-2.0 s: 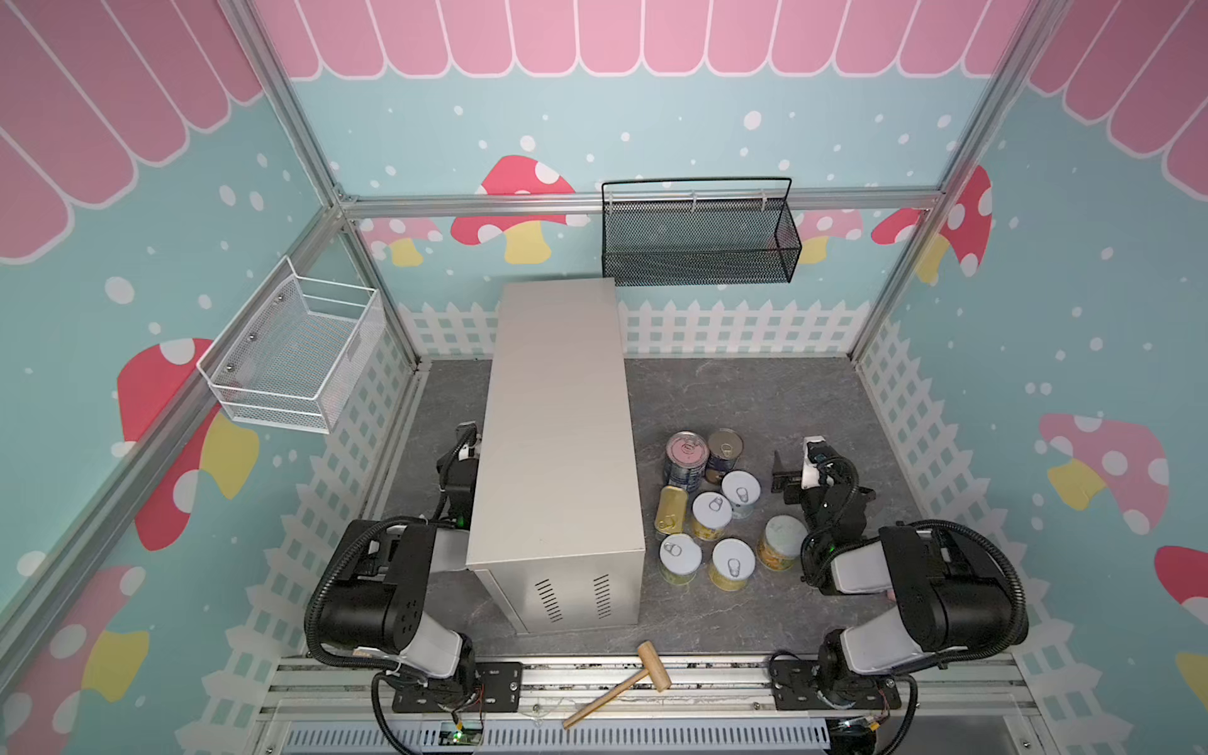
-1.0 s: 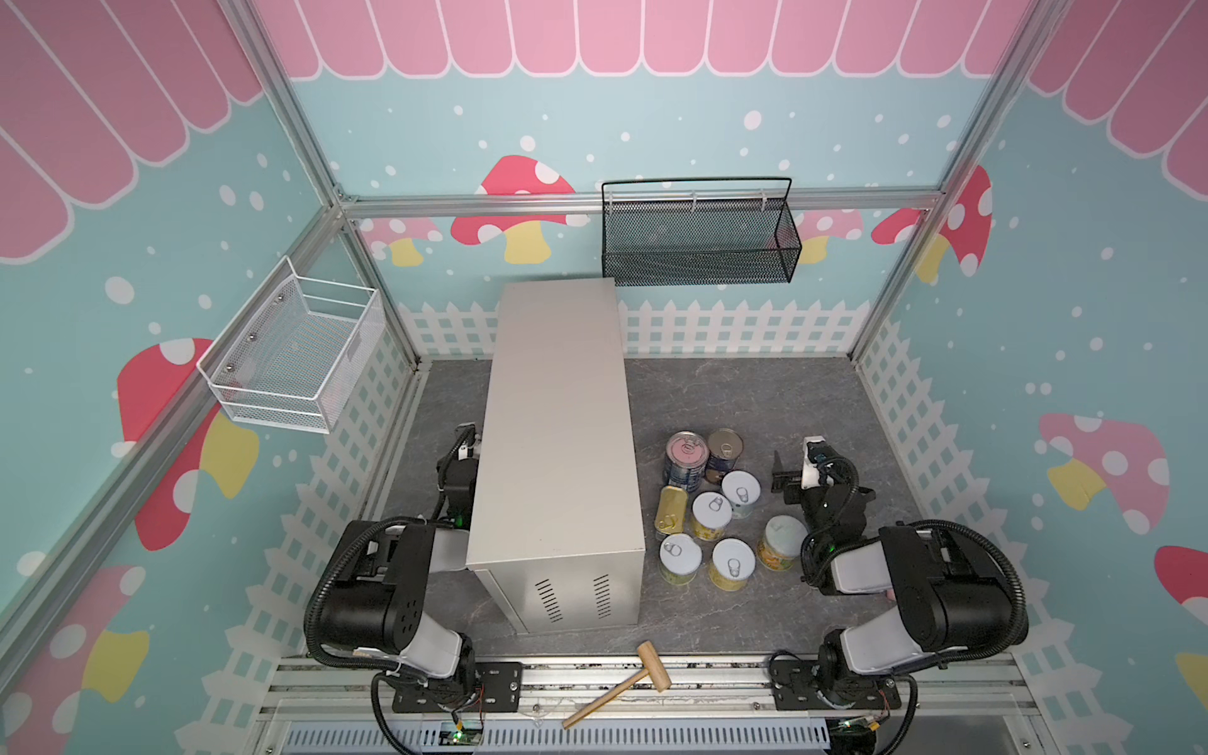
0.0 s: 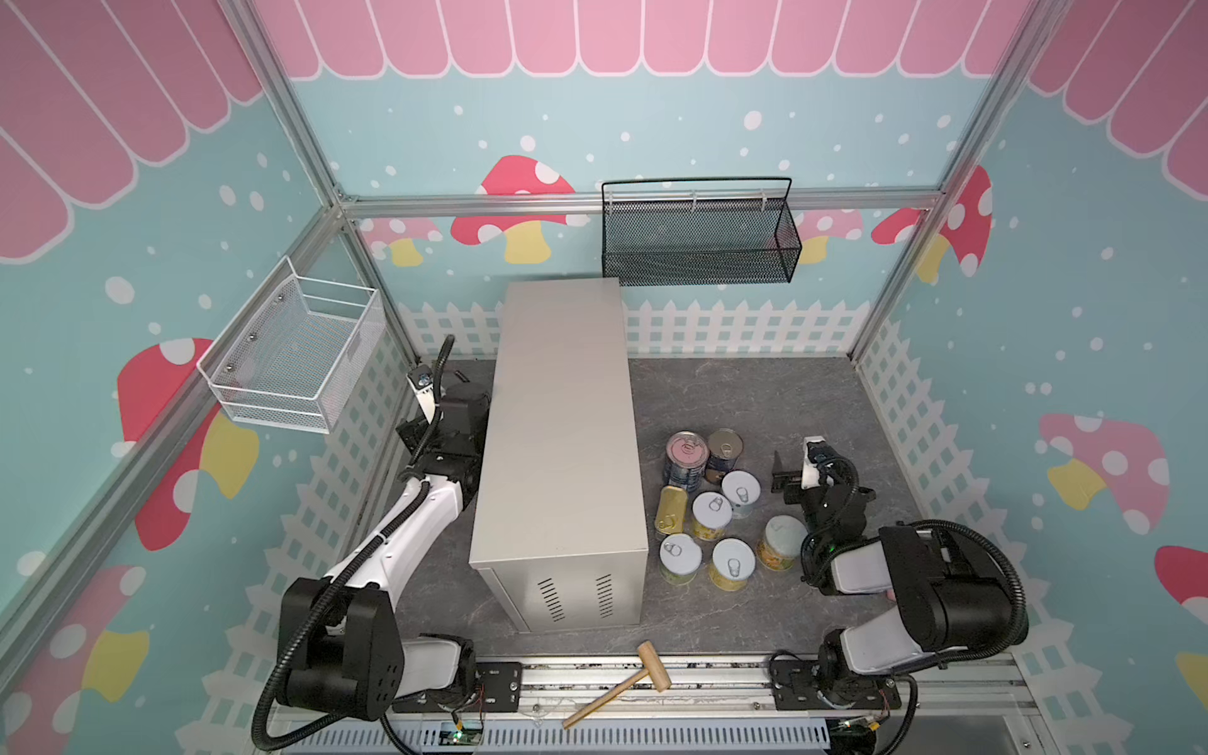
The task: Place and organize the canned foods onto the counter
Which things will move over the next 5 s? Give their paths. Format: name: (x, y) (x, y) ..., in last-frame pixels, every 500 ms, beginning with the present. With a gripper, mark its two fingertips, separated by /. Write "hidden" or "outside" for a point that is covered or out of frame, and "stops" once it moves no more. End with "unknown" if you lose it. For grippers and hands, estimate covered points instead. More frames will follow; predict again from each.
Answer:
robot's left gripper: (406, 420)/(455, 393) (386, 402)/(445, 382) (392, 366)/(460, 357) (458, 368)/(515, 374) (471, 376)/(525, 387) (480, 381)/(532, 394) (483, 381)/(534, 394) (487, 380)/(536, 393) (489, 381)/(538, 392) stops
robot's right gripper: (780, 454)/(829, 454) (780, 451)/(828, 451) (758, 408)/(802, 409) (731, 448)/(772, 445) (718, 462)/(757, 457) (711, 452)/(746, 447) (709, 445)/(738, 440) (711, 444)/(739, 439) (719, 437)/(759, 432) (735, 456)/(779, 458) (725, 473)/(765, 472)

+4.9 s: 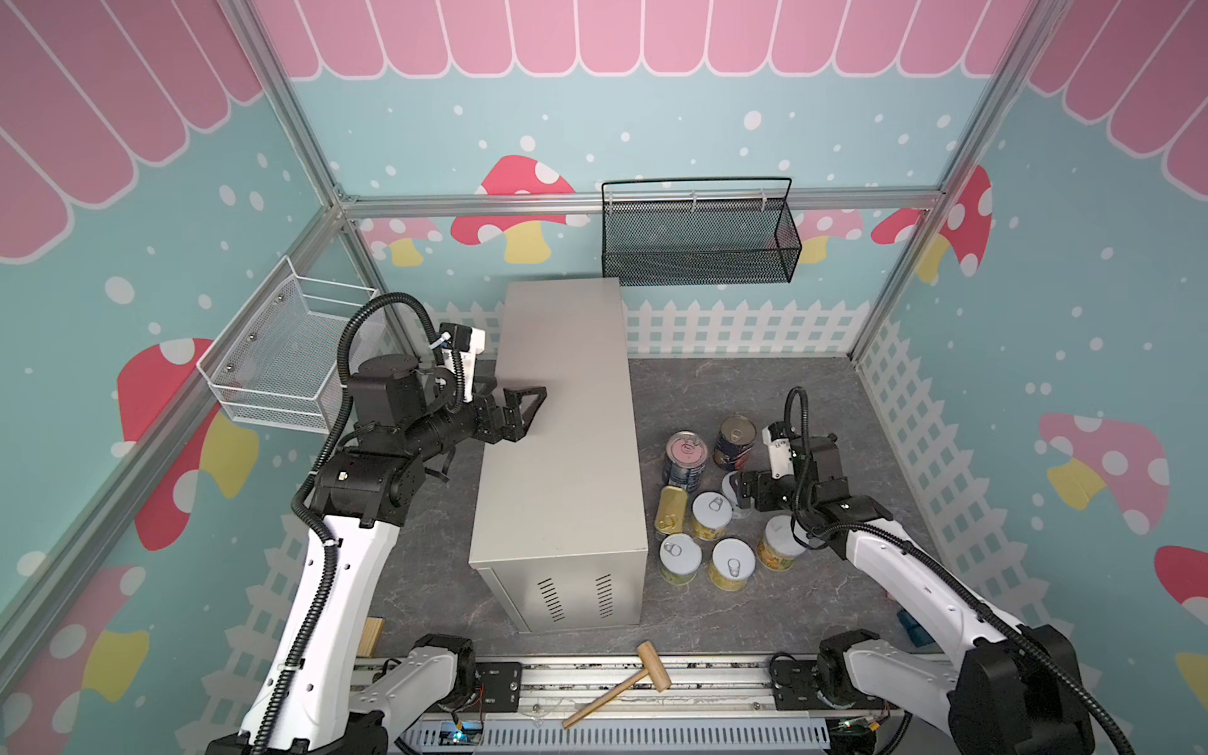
blue can with pink lid: (685, 459) (685, 459) (685, 458) (684, 457) (686, 455) (687, 420) (689, 361) (672, 326) (619, 352) (587, 362) (587, 361)
robot's left gripper: (496, 381)/(544, 392) (499, 382)/(546, 393) (498, 382)/(545, 394) (497, 382)/(544, 395) (497, 382)/(544, 395) (496, 382)/(544, 394) (500, 383)/(547, 397) (510, 385)/(552, 410) (513, 384)/(554, 416) (512, 380)/(555, 409) (544, 372)/(590, 399)
robot's right gripper: (732, 477)/(774, 479) (700, 477)/(735, 467) (680, 471)/(716, 462) (668, 454)/(700, 447) (670, 453)/(703, 444) (671, 429)/(705, 415) (673, 358)/(710, 339) (659, 309)/(685, 275) (609, 344)/(623, 317) (580, 362)/(592, 330) (596, 347)/(616, 304)

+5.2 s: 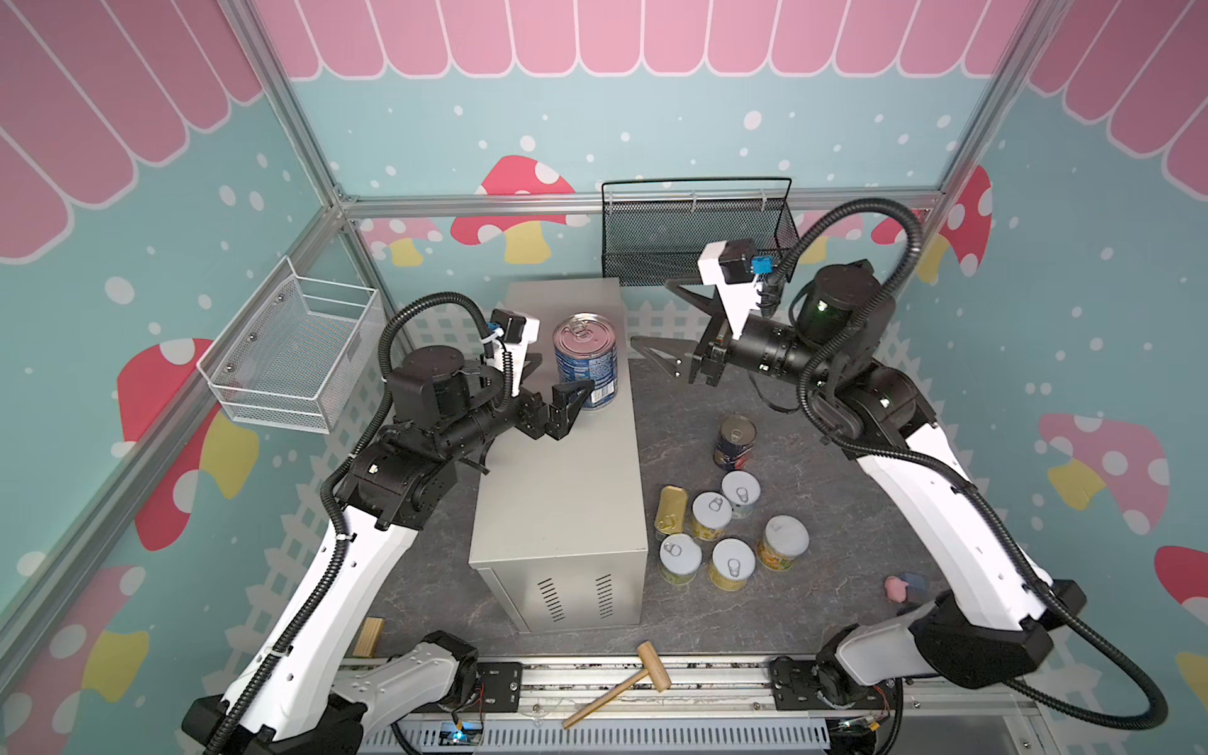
blue can with pink lid: (587, 361) (587, 361) (584, 351) (557, 323) (537, 297) (530, 279) stops
robot's left gripper: (542, 358)/(592, 385) (560, 337)/(610, 363) (566, 329)/(607, 349) (529, 297)/(573, 310) (508, 269)/(551, 279) (507, 258)/(547, 267) (510, 256)/(552, 266) (491, 239)/(545, 251) (451, 303)/(513, 316) (458, 368)/(516, 381) (463, 378)/(519, 391)
robot's right gripper: (631, 342)/(661, 294) (668, 410)/(709, 372) (674, 441)/(713, 405) (671, 449)/(708, 413) (677, 457)/(715, 422) (681, 457)/(721, 424) (683, 455)/(723, 423) (689, 436)/(731, 413) (725, 421)/(767, 420) (722, 433)/(762, 437) (724, 430)/(754, 433)

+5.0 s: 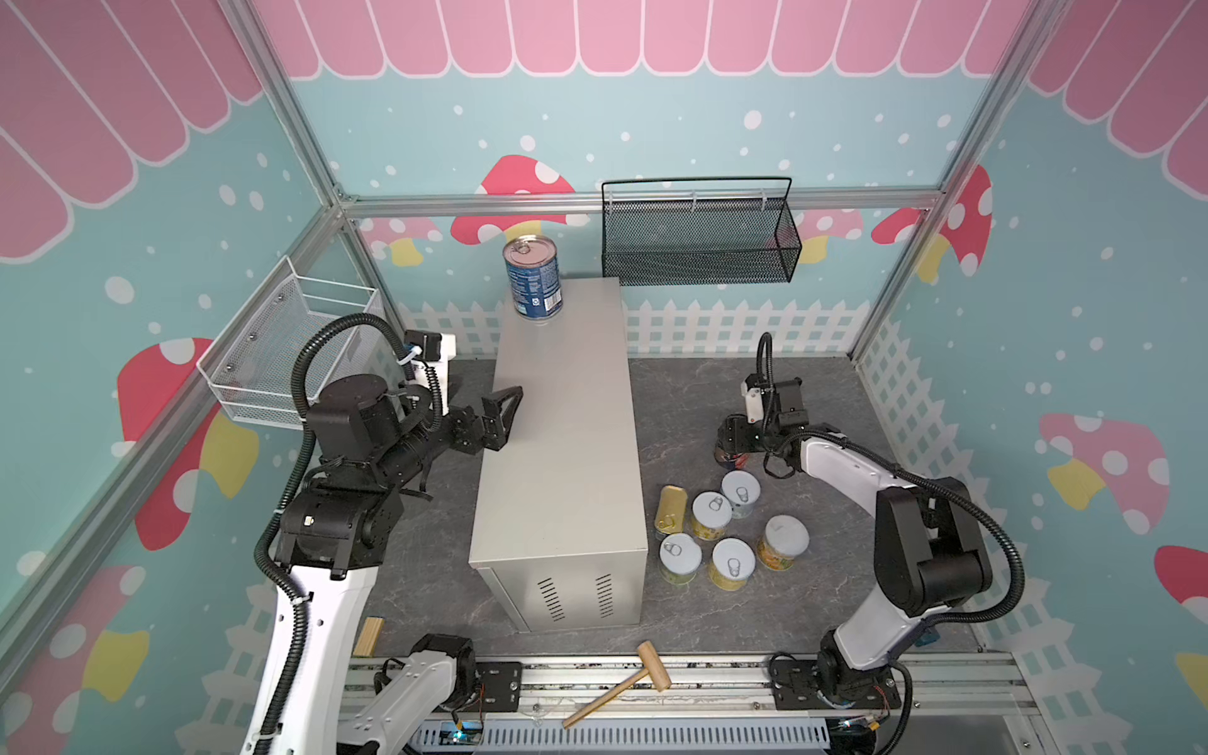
dark navy can: (736, 440) (734, 432) (720, 388) (683, 362) (635, 361) (592, 362) (572, 369) (568, 368) (567, 359) (584, 325) (602, 292)
robot's right gripper: (724, 430)/(754, 433) (723, 428)/(753, 428) (713, 382)/(740, 376) (693, 343)/(715, 326) (644, 348)/(656, 321) (579, 359)/(593, 334) (556, 365)/(572, 339) (550, 361)/(569, 330) (548, 352)/(567, 326) (575, 299)/(599, 280) (587, 275)/(610, 258)

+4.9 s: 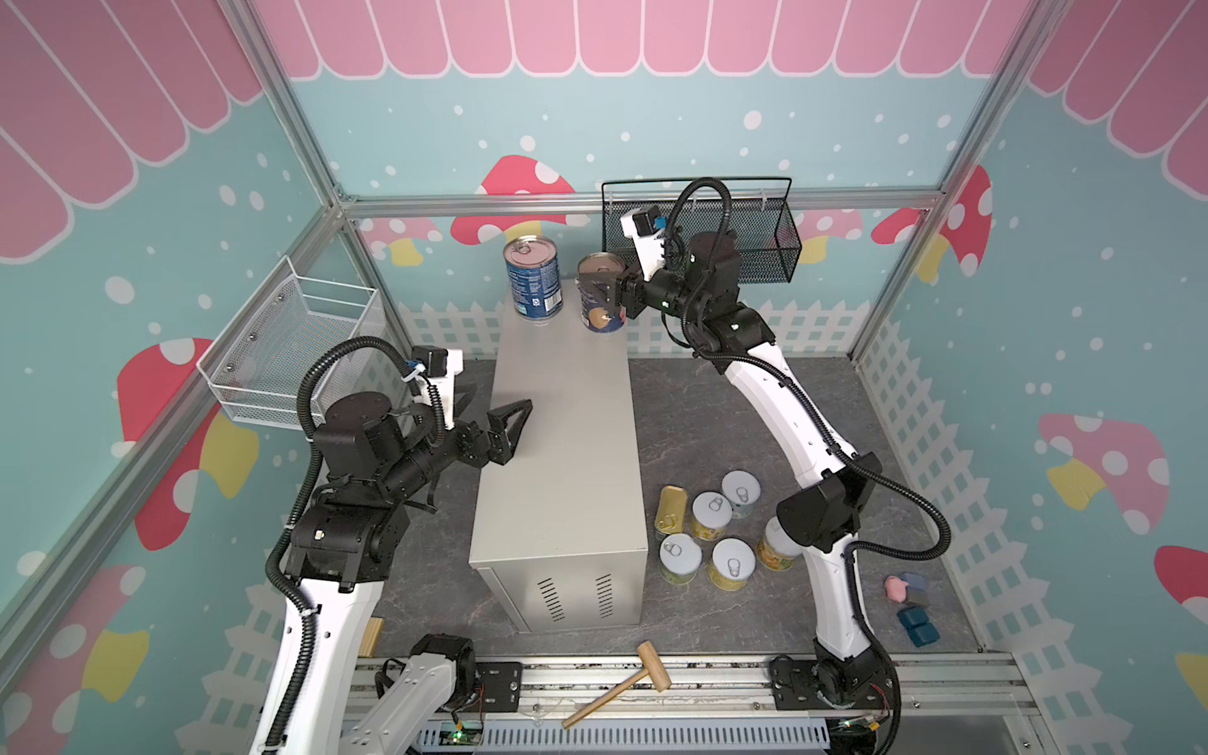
robot's right gripper: (588, 277)/(612, 260) (585, 284)/(614, 264) (592, 288)/(615, 271) (590, 285)/(615, 269) (584, 282)/(609, 266) (581, 280)/(606, 264) (579, 281)/(606, 264) (574, 287)/(606, 266) (588, 287)/(626, 266) (653, 357)/(697, 336) (713, 474)/(760, 475)

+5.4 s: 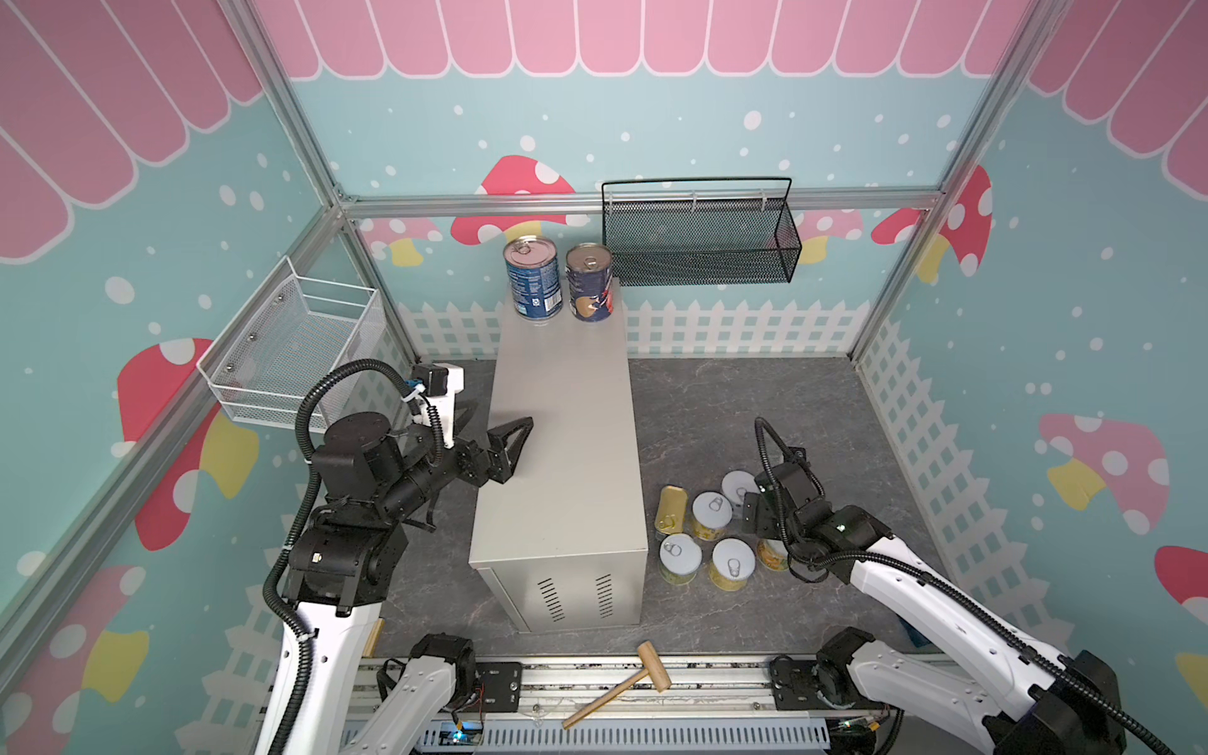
orange-yellow can with white plastic lid: (781, 544) (781, 544) (779, 534) (746, 467) (688, 398) (645, 378) (600, 380) (577, 388) (566, 384) (557, 381) (553, 381)
robot's left gripper: (479, 404)/(530, 422) (479, 404)/(531, 422) (482, 403)/(532, 421) (485, 403)/(535, 421) (481, 401)/(531, 421) (477, 401)/(529, 421) (475, 401)/(527, 421) (474, 401)/(527, 421) (482, 400)/(533, 420) (509, 398)/(557, 420) (511, 370)/(563, 389)
robot's right gripper: (748, 505)/(796, 518) (759, 532)/(804, 550) (762, 533)/(799, 547) (735, 462)/(773, 459) (674, 406)/(702, 381) (645, 393)/(658, 356) (597, 392)/(610, 359) (566, 391)/(581, 352) (548, 375)/(559, 344) (517, 369)/(528, 335) (564, 334)/(600, 297)

